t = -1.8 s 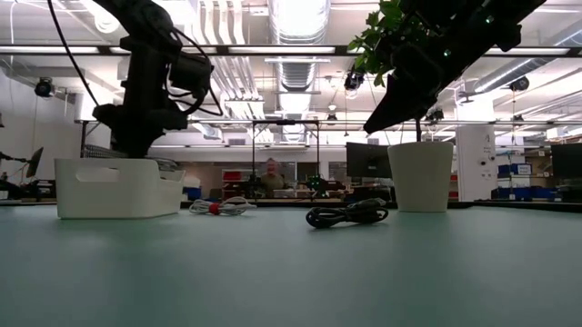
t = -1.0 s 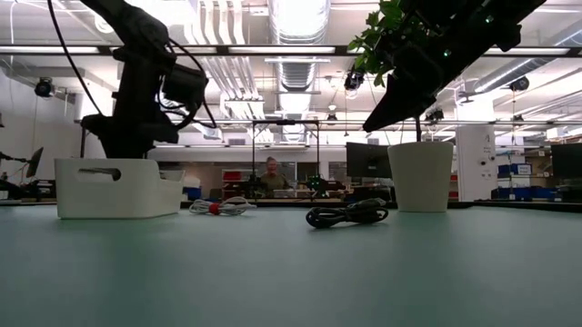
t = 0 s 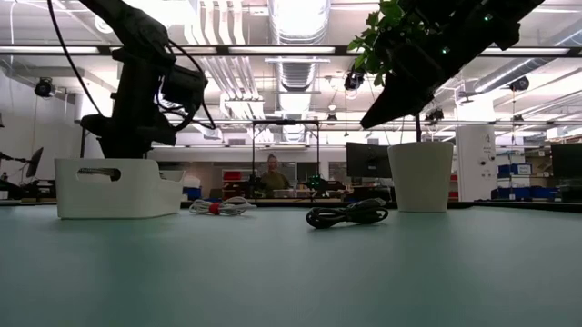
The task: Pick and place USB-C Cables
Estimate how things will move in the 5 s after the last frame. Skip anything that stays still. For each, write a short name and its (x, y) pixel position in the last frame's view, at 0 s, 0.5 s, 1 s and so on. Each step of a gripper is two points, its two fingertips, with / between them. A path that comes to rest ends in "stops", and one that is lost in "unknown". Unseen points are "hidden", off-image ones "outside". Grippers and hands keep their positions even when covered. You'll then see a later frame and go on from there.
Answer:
robot's left gripper: (115, 178)/(117, 179) (114, 179)/(115, 180) (116, 182)/(117, 182) (119, 182)/(120, 183) (121, 182)/(123, 183) (122, 182)/(124, 183) (122, 182)/(124, 183) (126, 177)/(135, 180) (177, 130)/(186, 129) (226, 70)/(231, 61) (229, 78)/(223, 67)
robot's right gripper: (350, 112)/(351, 113) (347, 103)/(347, 105) (345, 101)/(345, 103) (345, 101)/(346, 104) (345, 101)/(346, 103) (347, 104)/(347, 106) (348, 105)/(348, 107) (348, 101)/(348, 104) (355, 62)/(354, 69) (391, 17)/(387, 30) (412, 37)/(409, 49)

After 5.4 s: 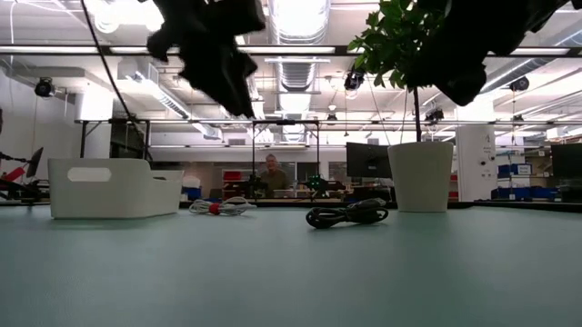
white cable with red tie: (222, 207) (222, 207) (222, 207) (222, 207) (222, 207) (222, 207) (222, 207) (222, 207) (222, 207) (229, 200) (243, 122)
robot's left gripper: (247, 116)/(238, 115) (241, 157)/(234, 159) (243, 159)/(236, 163) (230, 179)/(226, 181) (227, 190)/(218, 194) (236, 187)/(226, 193) (232, 196)/(224, 203) (227, 203)/(219, 210) (228, 203)/(225, 206) (233, 201)/(233, 201) (263, 112)/(263, 112)
robot's right gripper: (396, 46)/(394, 56) (380, 59)/(379, 66) (373, 63)/(373, 68) (374, 65)/(374, 70) (373, 66)/(373, 71) stops

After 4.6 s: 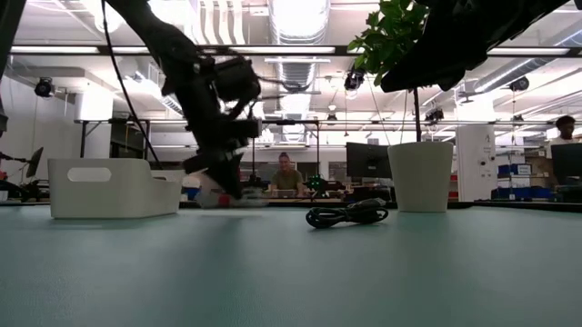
white cable with red tie: (231, 198) (246, 104) (166, 104) (153, 118) (141, 131) (134, 141) (130, 150) (128, 151) (130, 151) (135, 153) (134, 167)
robot's left gripper: (238, 193)/(238, 193) (259, 90)/(259, 90) (179, 96)/(179, 96) (149, 124)/(149, 124) (151, 134)/(151, 134) (149, 141)/(149, 141) (146, 150)/(146, 150) (143, 153)/(143, 153) (145, 153)/(145, 153) (150, 154)/(150, 154) (148, 166)/(148, 166)
robot's right gripper: (373, 67)/(373, 71) (374, 70)/(374, 74) (374, 70)/(374, 73) (374, 18)/(373, 22) (390, 7)/(388, 10) (397, 22)/(395, 25) (403, 40)/(400, 43) (407, 54)/(404, 56) (410, 32)/(408, 35) (412, 64)/(411, 65) (417, 59)/(417, 60)

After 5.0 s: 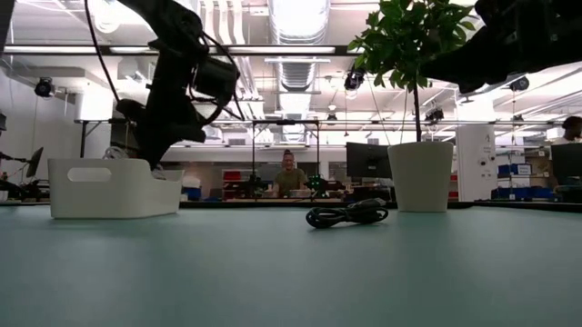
white cable with red tie: (134, 167) (125, 176) (122, 182) hidden hidden hidden hidden hidden hidden hidden hidden
robot's left gripper: (148, 166)/(148, 166) (139, 172)/(139, 172) (132, 173)/(134, 175) (128, 164)/(132, 167) (199, 121)/(204, 121) (302, 23)/(307, 14) (327, 41)/(334, 34) (350, 101)/(358, 98) (345, 150)/(352, 150) (340, 159)/(348, 159) (335, 159)/(357, 159)

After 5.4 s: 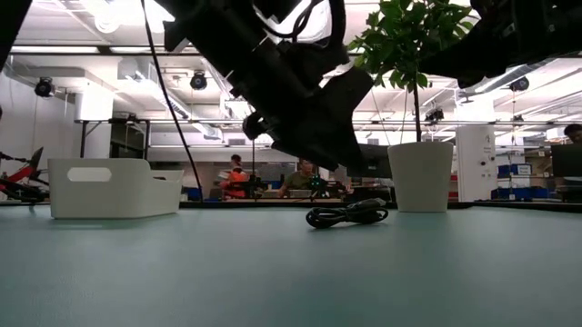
black bundled cable: (347, 213) (347, 213) (347, 213) (343, 213) (345, 213) (347, 191) (347, 135) (297, 80) (192, 87) (140, 134) (120, 165)
robot's left gripper: (331, 162)/(355, 163) (321, 181)/(344, 183) (326, 203)/(350, 209) (324, 213)/(348, 219) (329, 216)/(342, 219) (331, 218)/(336, 219) (339, 150)/(343, 150) (293, 81)/(296, 80) (190, 88)/(192, 88) (109, 125)/(111, 126) (111, 141)/(113, 144)

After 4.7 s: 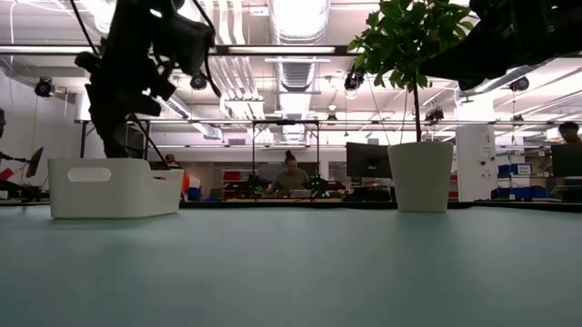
black bundled cable: (119, 153) (120, 171) (123, 183) (123, 183) (123, 183) hidden hidden hidden hidden hidden hidden
robot's left gripper: (102, 131)/(103, 133) (110, 146)/(113, 152) (115, 152)/(118, 157) (117, 153)/(120, 159) (116, 153)/(119, 159) (117, 152)/(124, 164) (112, 151)/(122, 168) (107, 145)/(117, 161) (87, 141)/(95, 156) (90, 133)/(95, 143) (194, 103)/(193, 95)

